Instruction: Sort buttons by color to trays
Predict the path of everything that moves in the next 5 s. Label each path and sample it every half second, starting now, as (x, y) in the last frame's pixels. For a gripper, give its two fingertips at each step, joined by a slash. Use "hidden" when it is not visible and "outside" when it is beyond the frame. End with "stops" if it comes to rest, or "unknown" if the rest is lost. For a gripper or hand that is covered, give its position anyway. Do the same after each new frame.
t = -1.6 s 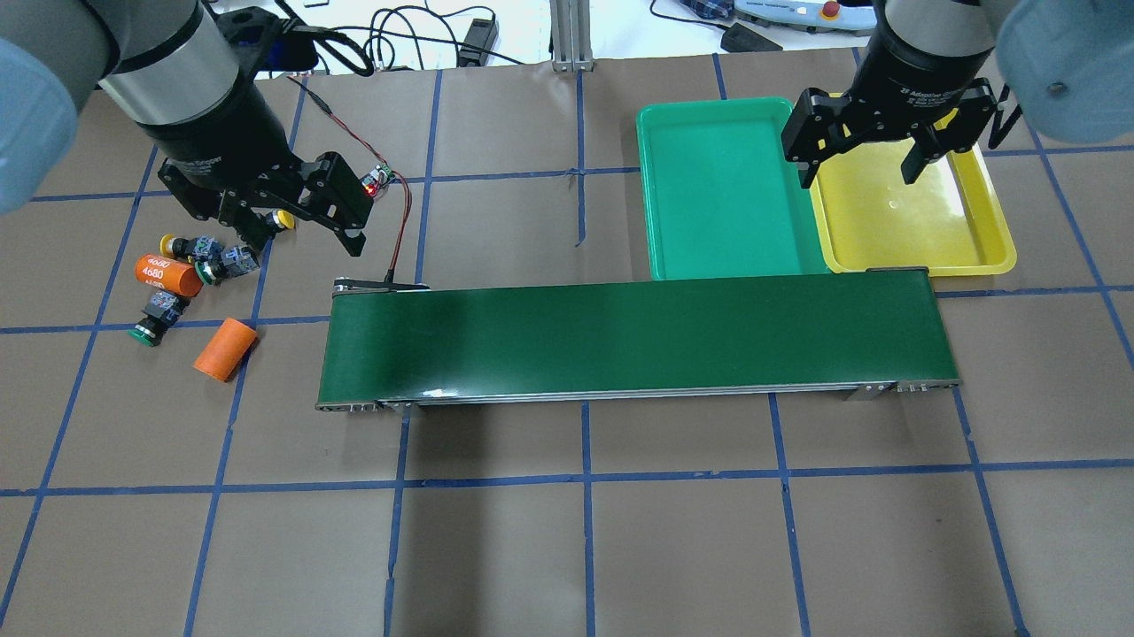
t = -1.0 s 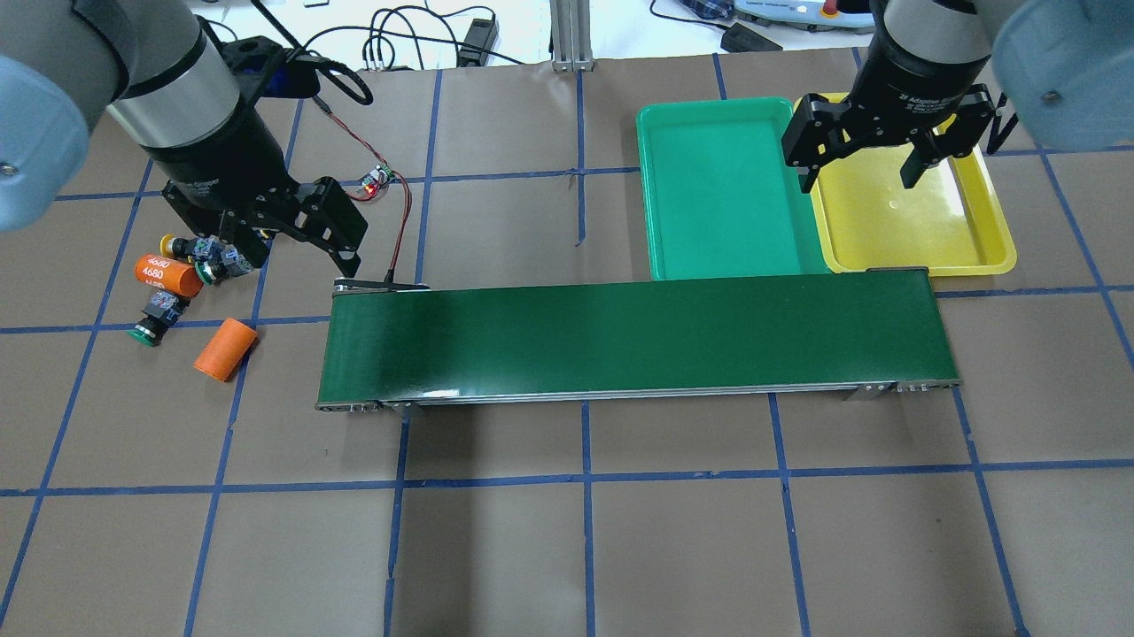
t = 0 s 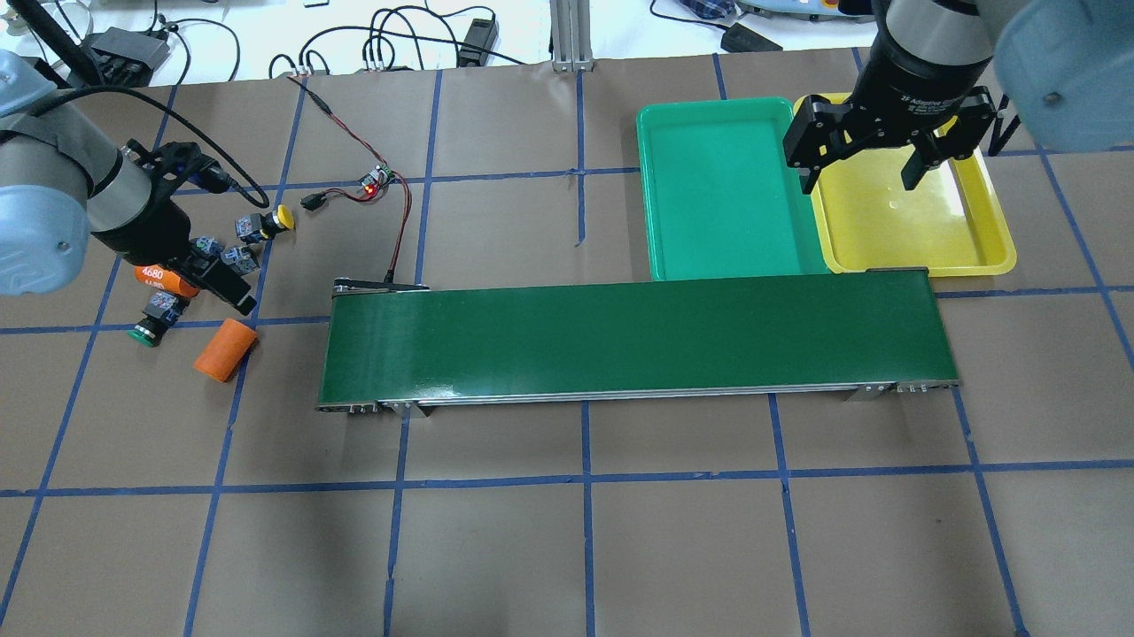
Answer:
plain orange cylinder: (225, 349) (225, 349) (225, 349) (225, 349) (225, 348) (240, 342) (297, 335) (369, 340) (405, 347) (416, 351) (430, 346)
robot's left gripper: (205, 282)/(252, 307) (194, 289)/(232, 319) (190, 314)/(226, 342) (199, 335)/(238, 360) (215, 349)/(246, 363) (220, 340)/(240, 354) (305, 331)/(315, 355) (393, 332)/(398, 362) (401, 336)/(398, 367) (399, 315)/(394, 373) (351, 230)/(353, 287)

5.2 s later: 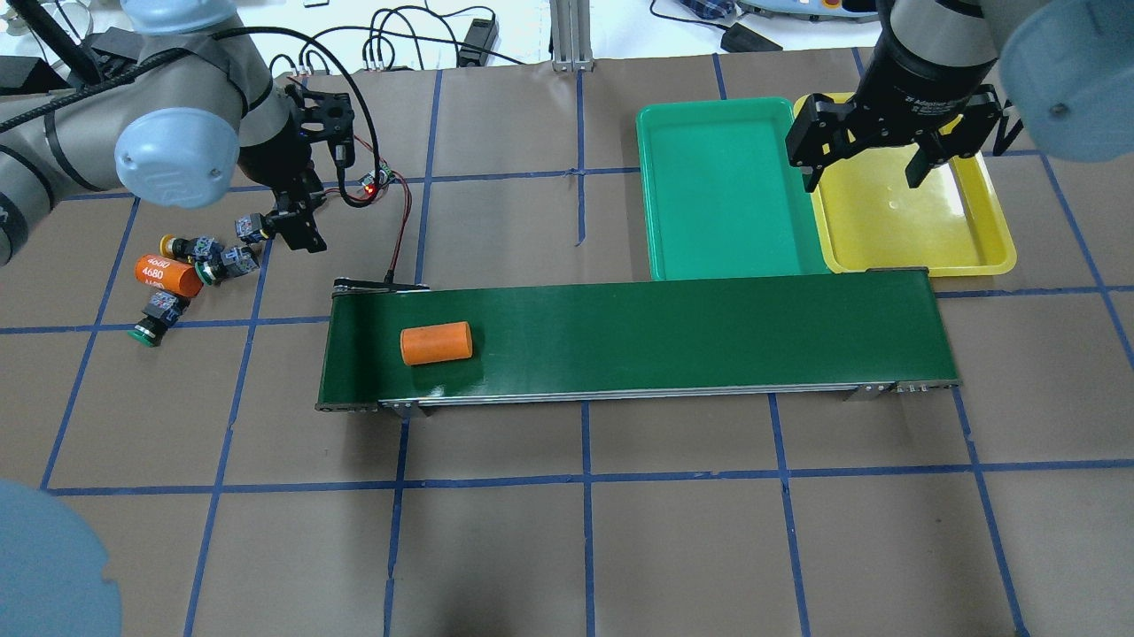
plain orange cylinder: (436, 343) (450, 338) (464, 336) (480, 336) (493, 335) (508, 334) (522, 334) (537, 333) (553, 333) (568, 332) (583, 331)
yellow push button: (264, 225) (264, 225) (264, 225) (264, 225) (264, 223) (264, 223) (264, 223) (273, 230) (325, 271) (378, 308) (416, 333)
robot's left gripper: (317, 196)/(321, 251) (252, 191)/(255, 237) (249, 206)/(253, 250) (261, 210)/(266, 252) (262, 209)/(268, 249) (261, 208)/(268, 247) (267, 225)/(270, 244) (272, 227)/(272, 247) (326, 248)/(324, 270) (380, 311)/(376, 337) (414, 335)/(409, 362)
robot's right gripper: (810, 184)/(905, 181) (813, 194)/(908, 191) (806, 231)/(897, 229) (802, 236)/(890, 232) (801, 271)/(881, 252) (801, 304)/(869, 274) (810, 313)/(855, 262) (822, 326)/(838, 263) (814, 331)/(813, 265) (807, 342)/(799, 277) (806, 344)/(797, 280)

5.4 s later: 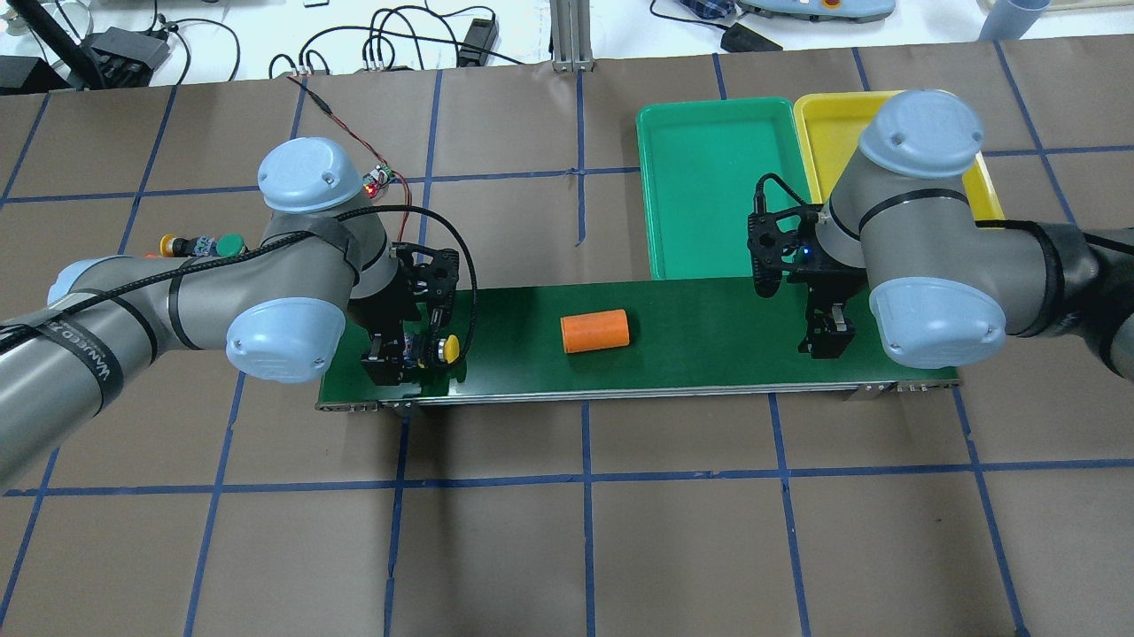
plain orange cylinder: (594, 331) (609, 331) (625, 329) (640, 329) (655, 328) (669, 327) (685, 327) (701, 327) (717, 326) (732, 326) (748, 325)
yellow push button: (427, 350) (440, 350) (455, 350) (470, 349) (485, 349) (499, 348) (515, 347) (531, 347) (547, 346) (561, 345) (577, 344)
green push button: (244, 258) hidden (244, 258) (244, 258) (244, 258) (244, 259) (247, 260) (270, 275) (325, 310) (382, 336) (404, 333)
robot's left gripper: (414, 326)/(405, 377) (338, 282)/(339, 342) (279, 217)/(285, 269) (263, 218)/(257, 265) (250, 236)/(238, 281) (243, 243)/(232, 286) (246, 258)/(242, 275) (264, 262)/(260, 280) (321, 317)/(319, 337) (386, 329)/(383, 351) (401, 324)/(398, 347)
robot's right gripper: (805, 346)/(796, 283) (808, 349)/(795, 288) (808, 350)/(797, 289) (806, 350)/(800, 290) (805, 350)/(800, 292) (809, 350)/(804, 291) (824, 352)/(817, 294) (833, 369)/(818, 311) (833, 370)/(817, 312) (825, 370)/(812, 311) (818, 365)/(806, 306)

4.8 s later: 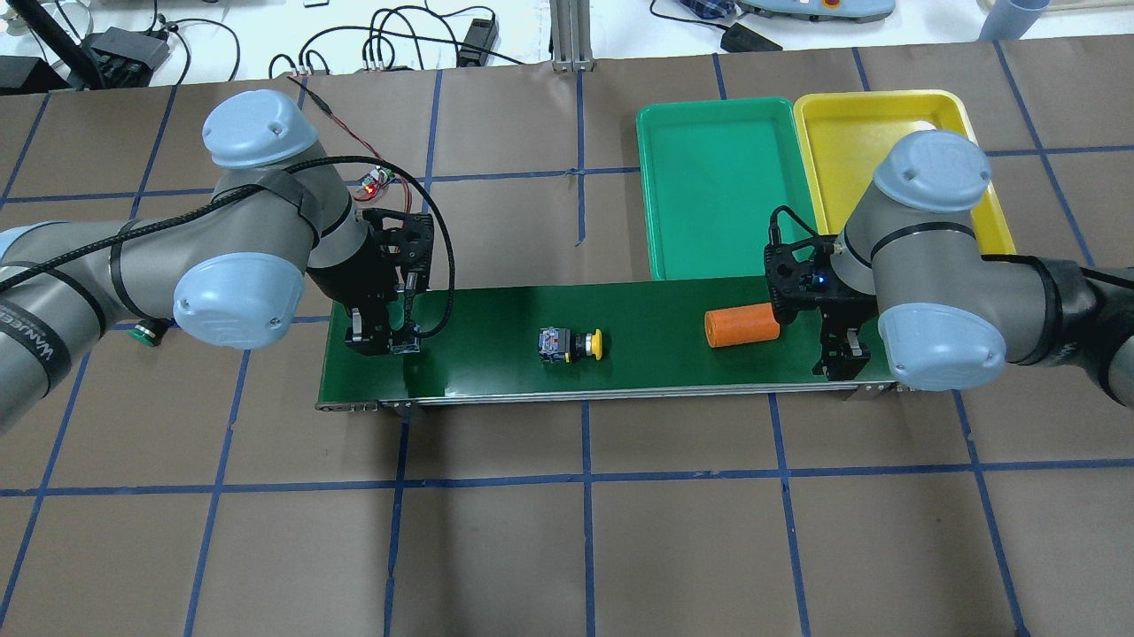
plain orange cylinder: (742, 326) (755, 324) (759, 327) (764, 326) (770, 325) (780, 320) (794, 318) (809, 318) (825, 318) (840, 318) (854, 317)
yellow push button: (571, 345) (587, 343) (602, 343) (617, 343) (631, 343) (646, 341) (661, 341) (676, 341) (691, 340) (705, 339) (720, 339)
green push button: (402, 331) (406, 336) (409, 342) (421, 346) (435, 350) (449, 349) (463, 348) (478, 348) (494, 347) (509, 346) (523, 345)
robot's left gripper: (399, 323)/(396, 346) (402, 326)/(399, 348) (402, 320)/(399, 351) (373, 290)/(370, 346) (283, 257)/(285, 308) (209, 231)/(201, 281) (170, 229)/(151, 276) (171, 244)/(148, 290) (180, 251)/(159, 296) (186, 256)/(164, 301) (187, 263)/(166, 308)
robot's right gripper: (819, 368)/(807, 309) (813, 364)/(800, 305) (803, 363)/(791, 306) (801, 359)/(789, 304) (801, 347)/(789, 292) (800, 342)/(788, 288) (800, 346)/(788, 291) (799, 347)/(787, 293) stops

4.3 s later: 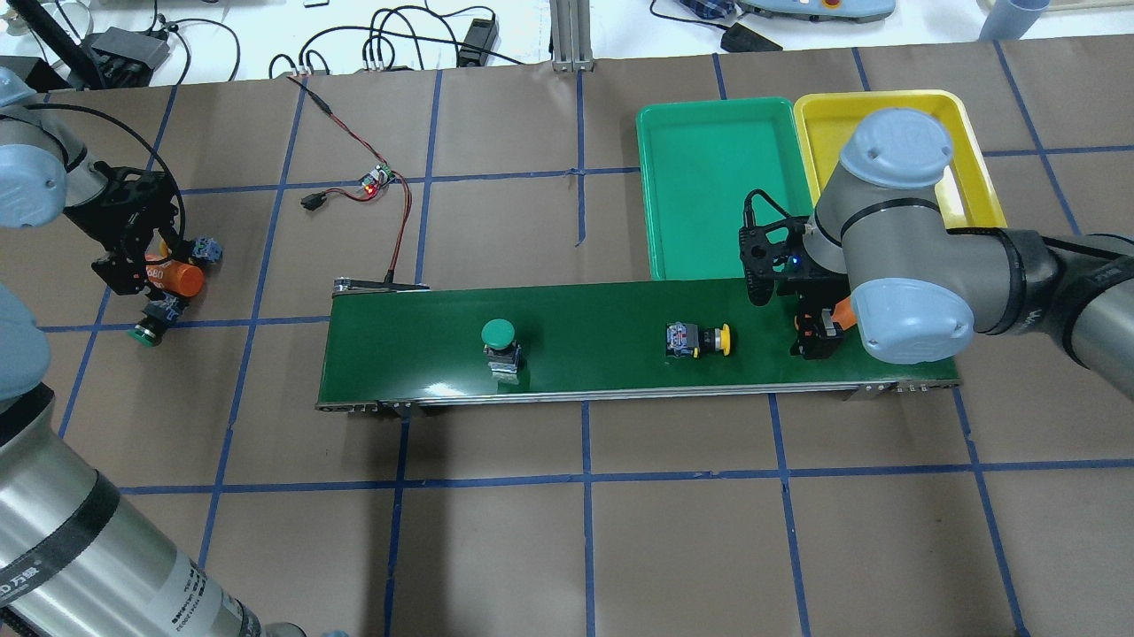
plain orange cylinder: (833, 318) (847, 317) (861, 316) (875, 315) hidden hidden hidden hidden (967, 309) (1017, 317) (1018, 318)
yellow push button: (698, 340) (713, 339) (727, 339) (742, 338) (756, 337) (769, 335) (783, 330) (801, 302) (858, 230) (907, 214) (923, 228)
green push button: (501, 347) (516, 346) (531, 344) (545, 343) (560, 343) (574, 342) (588, 341) (603, 341) (619, 340) (634, 340) (650, 339)
orange cylinder marked 4680: (170, 274) (169, 275) (169, 275) (168, 276) (168, 275) (168, 275) (168, 273) (170, 265) (203, 246) (280, 261) (347, 289)
robot's left gripper: (184, 254)/(162, 298) (188, 263)/(166, 307) (184, 260)/(163, 305) (160, 252)/(139, 298) (147, 254)/(127, 299) (160, 259)/(140, 303) (168, 266)/(153, 297) (163, 260)/(152, 285) (193, 228)/(180, 254) (273, 257)/(260, 285) (347, 286)/(340, 315)
robot's right gripper: (797, 349)/(786, 294) (792, 350)/(781, 296) (791, 350)/(780, 295) (791, 351)/(780, 297) (791, 360)/(780, 306) (780, 364)/(770, 311) (778, 354)/(771, 321) (792, 321)/(788, 292) (860, 243)/(856, 215) (901, 223)/(896, 196) (935, 237)/(930, 212)

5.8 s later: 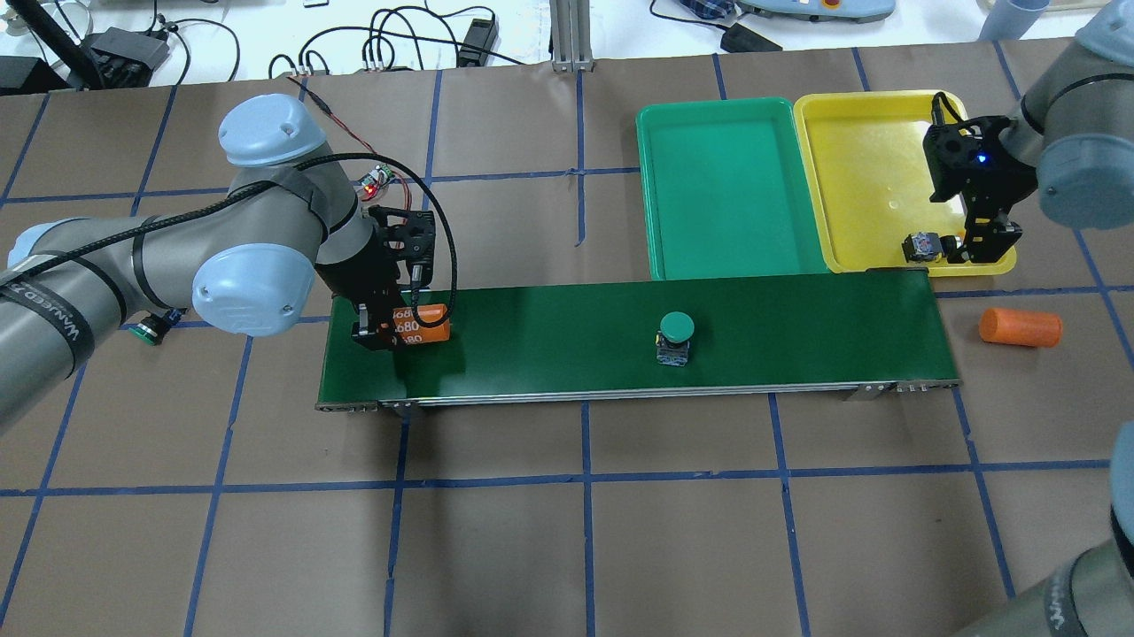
green push button: (673, 338) (689, 338) (706, 337) (722, 337) (738, 336) (753, 336) (768, 336) (787, 325) (790, 281) (772, 205) (746, 196)
orange cylinder marked 4680: (416, 326) (428, 335) (442, 337) (457, 339) (472, 339) (486, 339) (501, 338) (516, 336) (530, 336) (545, 336) (558, 334)
small green push button: (159, 315) (159, 315) (159, 315) (159, 315) (160, 315) (160, 316) (161, 317) (172, 282) (268, 260) (355, 308) (397, 322)
robot's left gripper: (402, 315)/(399, 346) (361, 278)/(359, 333) (247, 252)/(253, 300) (164, 256)/(188, 293) (151, 281)/(181, 310) (154, 298)/(184, 324) (162, 314)/(176, 325) (172, 272)/(183, 287) (278, 255)/(278, 278) (367, 303)/(361, 327) (406, 314)/(399, 341)
robot's right gripper: (954, 257)/(939, 201) (925, 299)/(908, 239) (888, 334)/(872, 273) (836, 349)/(822, 288) (798, 360)/(787, 298) (785, 364)/(775, 302) (775, 366)/(765, 308) (787, 343)/(784, 320) (788, 294)/(785, 271) (775, 204)/(774, 183) (752, 199)/(750, 169)

